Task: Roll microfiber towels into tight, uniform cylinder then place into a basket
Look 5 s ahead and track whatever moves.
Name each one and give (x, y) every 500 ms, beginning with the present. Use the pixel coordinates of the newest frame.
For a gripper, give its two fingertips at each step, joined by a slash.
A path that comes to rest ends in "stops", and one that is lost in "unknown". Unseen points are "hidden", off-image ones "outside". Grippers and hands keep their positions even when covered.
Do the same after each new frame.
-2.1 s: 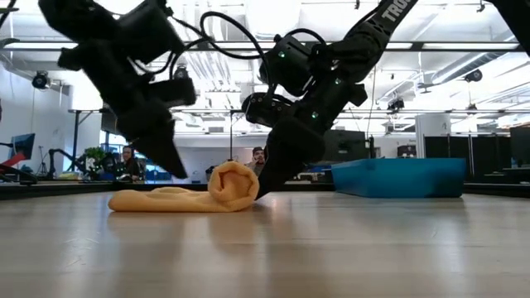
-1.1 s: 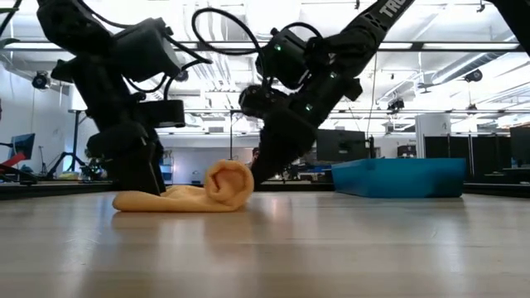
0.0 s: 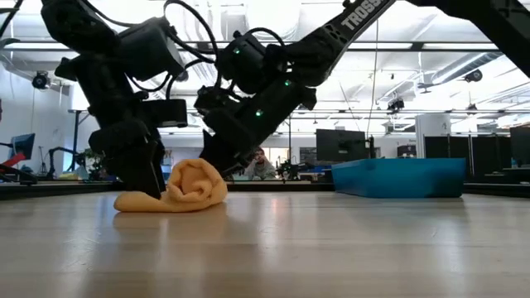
orange microfiber towel: (181, 190) (191, 190) (194, 190) (190, 195) (187, 195) (184, 194) (182, 193) (182, 193) (185, 193) (172, 187) (155, 186)
robot's left gripper: (161, 200)/(155, 206) (165, 165)/(170, 158) (200, 163)/(199, 158) (195, 208)/(193, 216) (195, 196)/(191, 201) (197, 170)/(192, 171) (185, 177)/(181, 176) (162, 162)/(157, 157) (136, 201)/(126, 208) (139, 199)/(129, 206) (137, 199)/(127, 204)
robot's right gripper: (187, 186)/(195, 187) (194, 194)/(205, 195) (195, 195)/(204, 196) (205, 170)/(211, 173) (204, 189)/(207, 193) (199, 182)/(203, 188) (226, 166)/(228, 172) (242, 196)/(239, 195) (228, 198)/(226, 196) (201, 171)/(203, 173) (171, 178)/(177, 181)

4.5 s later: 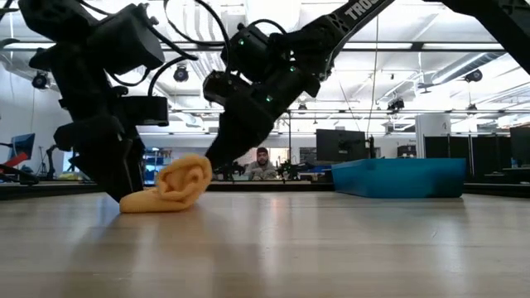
orange microfiber towel: (172, 187) (155, 186) (145, 186) (137, 186) (137, 187) stops
robot's left gripper: (139, 199)/(129, 206) (137, 199)/(127, 204) (133, 198)/(120, 201) (138, 143)/(130, 128) (163, 167)/(156, 164) (150, 190)/(136, 197) (142, 186)/(123, 192) (144, 180)/(126, 183) (136, 125)/(120, 107) (114, 78)/(93, 50) (115, 82)/(95, 58)
robot's right gripper: (201, 171)/(203, 173) (171, 178)/(177, 181) (133, 177)/(146, 182) (138, 192)/(152, 195) (139, 191)/(154, 195) (146, 178)/(161, 184) (164, 166)/(173, 170) (176, 157)/(191, 160) (196, 118)/(221, 129) (142, 119)/(179, 143) (100, 157)/(138, 185)

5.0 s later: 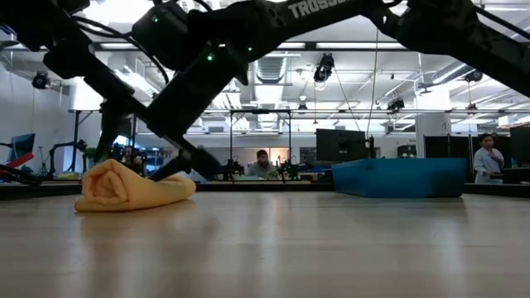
orange microfiber towel: (133, 187) (230, 187) (285, 186) (285, 186) (285, 186) (285, 186) (285, 186) (285, 186) (282, 185) (280, 184) (315, 169)
robot's left gripper: (115, 82)/(95, 58) (117, 89)/(99, 70) (120, 95)/(102, 80) (120, 95)/(102, 81) (120, 95)/(102, 82) (119, 98)/(103, 84) (119, 101)/(103, 88) (120, 100)/(103, 88) (118, 105)/(102, 93) (124, 109)/(109, 96) (127, 98)/(113, 82)
robot's right gripper: (100, 157)/(138, 185) (172, 199)/(217, 210) (227, 171)/(271, 174) (254, 174)/(294, 171) (254, 168)/(280, 167) (253, 100)/(288, 106) (250, 99)/(306, 105) (253, 156)/(307, 154) (246, 203)/(301, 200) (263, 206)/(287, 205) (298, 161)/(299, 161)

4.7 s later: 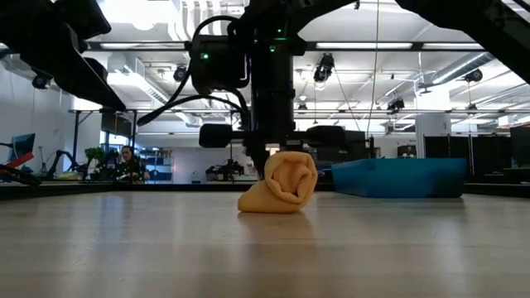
orange microfiber towel: (279, 184) (339, 159) (399, 134) (414, 148) (418, 152) (418, 153) (418, 155) (419, 160) (421, 165) (423, 170) (426, 172)
blue plastic basket: (399, 177) (399, 177) (399, 177) (399, 177) (399, 177) (399, 177) (400, 177) (404, 177) (409, 178) (412, 178) (414, 178)
robot's left gripper: (124, 108)/(109, 95) (127, 96)/(114, 79) (154, 96)/(164, 80) (193, 101)/(208, 88) (200, 103)/(213, 87) (200, 96)/(212, 78) stops
robot's right gripper: (271, 205)/(278, 205) (336, 121)/(337, 121) (403, 128)/(404, 128) (406, 160)/(407, 160) (398, 158)/(411, 157) (405, 130)/(414, 130) (414, 154)/(414, 154) (397, 156)/(397, 156) (412, 182)/(412, 182) (396, 145)/(396, 145) (432, 182)/(432, 182)

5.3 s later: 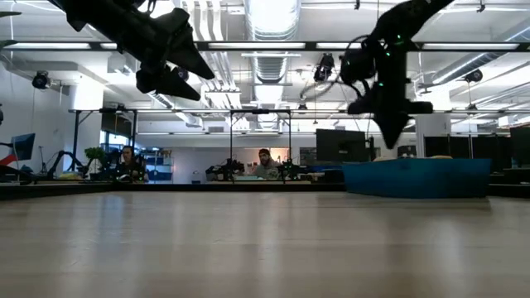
robot's left gripper: (200, 97)/(212, 80) (202, 91)/(214, 75) (207, 82)/(215, 70) (213, 69)/(224, 48) (223, 23)/outside (235, 16)/outside (246, 32)/outside (213, 29)/outside (174, 58)/(164, 22) (148, 70)/(131, 37) (147, 91)/(130, 70)
robot's right gripper: (398, 153)/(398, 153) (384, 172)/(384, 172) (384, 150)/(384, 150) (373, 61)/(373, 61) (410, 22)/(410, 22) outside outside outside outside outside (430, 77)/(430, 77)

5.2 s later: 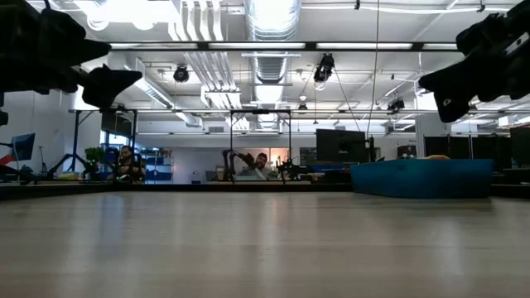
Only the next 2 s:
robot's left gripper: (143, 88)/(117, 65) (144, 101)/(118, 82) (144, 112)/(118, 93) stops
robot's right gripper: (422, 81)/(422, 81) (413, 89)/(413, 89) stops

